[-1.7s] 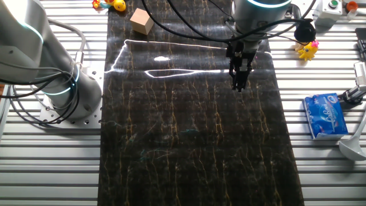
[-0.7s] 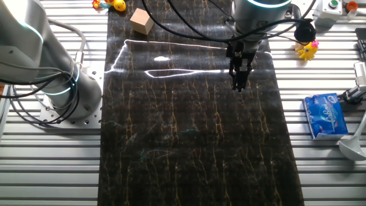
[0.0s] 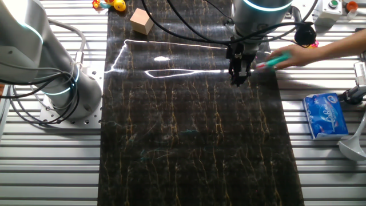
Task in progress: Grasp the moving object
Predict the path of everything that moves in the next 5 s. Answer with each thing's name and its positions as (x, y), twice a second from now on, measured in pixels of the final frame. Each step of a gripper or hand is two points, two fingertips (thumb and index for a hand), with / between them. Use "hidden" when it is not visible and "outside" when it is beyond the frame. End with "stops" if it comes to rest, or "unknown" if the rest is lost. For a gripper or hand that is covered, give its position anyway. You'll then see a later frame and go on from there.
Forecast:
green wind-up toy with striped ball: (274, 61) (269, 63) (264, 65) (260, 67) stops
hand on the right: (274, 68)/(265, 60) (269, 70)/(260, 62) (263, 72)/(255, 64) (259, 74)/(251, 65) (263, 75)/(255, 60) (265, 76)/(257, 57) outside outside outside outside outside
gripper: (232, 65)/(234, 84) (233, 73)/(233, 77) stops

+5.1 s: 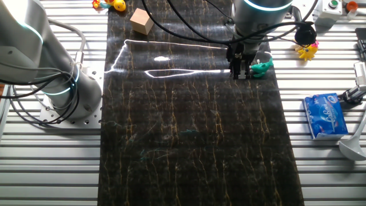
hand on the right: outside outside (331, 73)/(321, 66) (301, 72)/(288, 67) (293, 72)/(278, 67) (291, 72)/(276, 68) (288, 72)/(272, 68) (284, 73)/(268, 68) (284, 74)/(268, 70) (285, 74)/(268, 70) (318, 71)/(306, 65)
hand on the left: outside outside outside outside outside outside outside outside outside (257, 54)/(269, 58) (255, 61)/(262, 59)

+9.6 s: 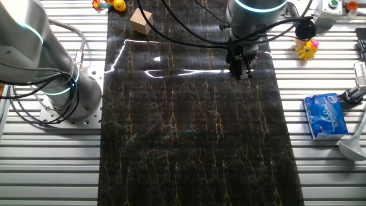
green wind-up toy with striped ball: hidden hidden hidden hidden hidden hidden (212, 56) (216, 65) (215, 65) (214, 65) (215, 69)
hand on the left: outside outside outside outside outside outside (212, 51)/(206, 65) (216, 58)/(211, 76) (214, 52)/(206, 68) (212, 46)/(202, 59) (213, 59)/(204, 66)

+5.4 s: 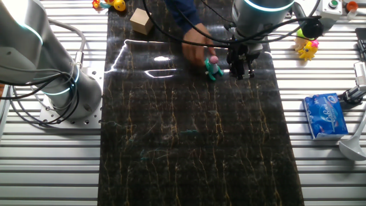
green wind-up toy with striped ball: (213, 68) (213, 69) (213, 79) (215, 90) (212, 84) (210, 80) (211, 80) (213, 80) (214, 80) hidden hidden
gripper: (233, 75)/(233, 75) (232, 75)/(232, 75) (233, 75)/(233, 75) (232, 80)/(233, 82) (226, 86)/(229, 97) (221, 89)/(224, 101) (221, 86)/(225, 101) (220, 86)/(226, 102) (220, 82)/(225, 105) (221, 82)/(224, 104) (225, 87)/(227, 104)

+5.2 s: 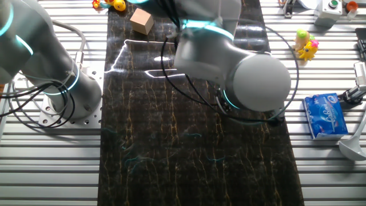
gripper: (224, 85)/(226, 102) (224, 84)/(227, 101) (223, 84)/(225, 101) (222, 91)/(225, 108) (223, 106)/(231, 122) stops

